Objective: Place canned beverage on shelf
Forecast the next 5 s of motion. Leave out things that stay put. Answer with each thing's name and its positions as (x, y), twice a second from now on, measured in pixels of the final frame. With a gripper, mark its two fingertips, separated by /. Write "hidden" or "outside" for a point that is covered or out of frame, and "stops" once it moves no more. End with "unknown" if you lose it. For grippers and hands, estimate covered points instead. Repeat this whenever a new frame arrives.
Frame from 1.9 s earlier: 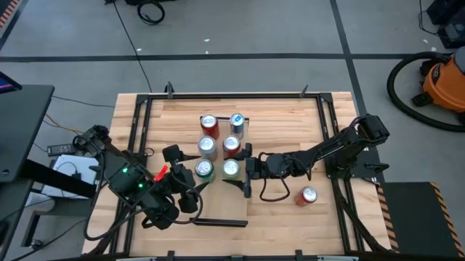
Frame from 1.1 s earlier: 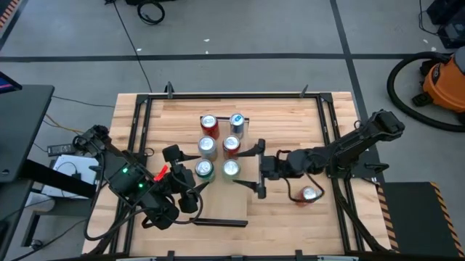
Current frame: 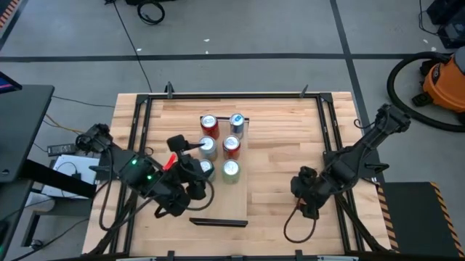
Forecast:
red soda can: (306, 196) (306, 196) (306, 196) (306, 196) (304, 196) (303, 196) (302, 196) (291, 201) (269, 208) (253, 203) (244, 202)
robot's left gripper: (205, 143)/(214, 167) (227, 159)/(227, 184) (241, 171)/(237, 196) (254, 175)/(248, 199) (254, 179)/(249, 203) (252, 179)/(248, 204) (247, 182)/(243, 206) (244, 188)/(240, 213) (241, 196)/(236, 223) (229, 196)/(225, 223) (228, 193)/(226, 220)
robot's right gripper: (295, 209)/(294, 190) (304, 202)/(308, 183) (312, 201)/(320, 183) (316, 211)/(324, 194) (304, 207)/(314, 192) (298, 202)/(309, 191) (297, 202)/(306, 189) (289, 208)/(296, 192) (268, 219)/(267, 199) (250, 213)/(248, 194) (241, 207)/(238, 188)

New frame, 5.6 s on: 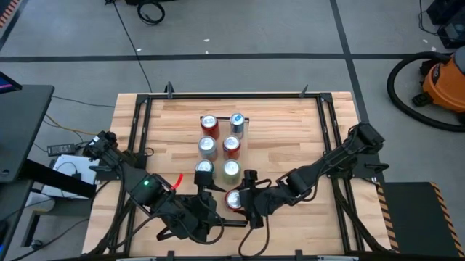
robot's left gripper: (227, 191)/(225, 217) (225, 191)/(223, 218) (225, 191)/(223, 218) (224, 194)/(221, 221) (228, 196)/(224, 223) (234, 199)/(228, 225) (226, 185)/(222, 208) (220, 187)/(218, 206) (198, 169)/(198, 189) (179, 147)/(180, 164) (172, 142)/(173, 157)
robot's right gripper: (234, 210)/(233, 191) (235, 209)/(233, 190) (235, 209)/(233, 188) (236, 208)/(234, 186) (242, 208)/(242, 185) (261, 201)/(260, 178) (279, 175)/(279, 153) (292, 168)/(292, 148) (298, 164)/(296, 145) (300, 162)/(298, 144) (301, 152)/(301, 136)

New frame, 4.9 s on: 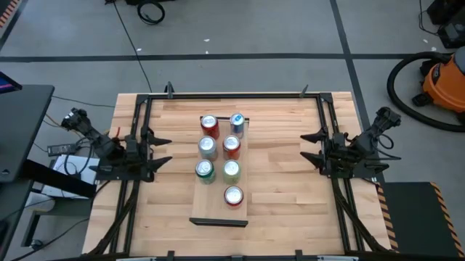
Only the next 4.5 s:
robot's left gripper: (172, 142)/(172, 158) (176, 149)/(177, 164) (179, 153)/(179, 168) stops

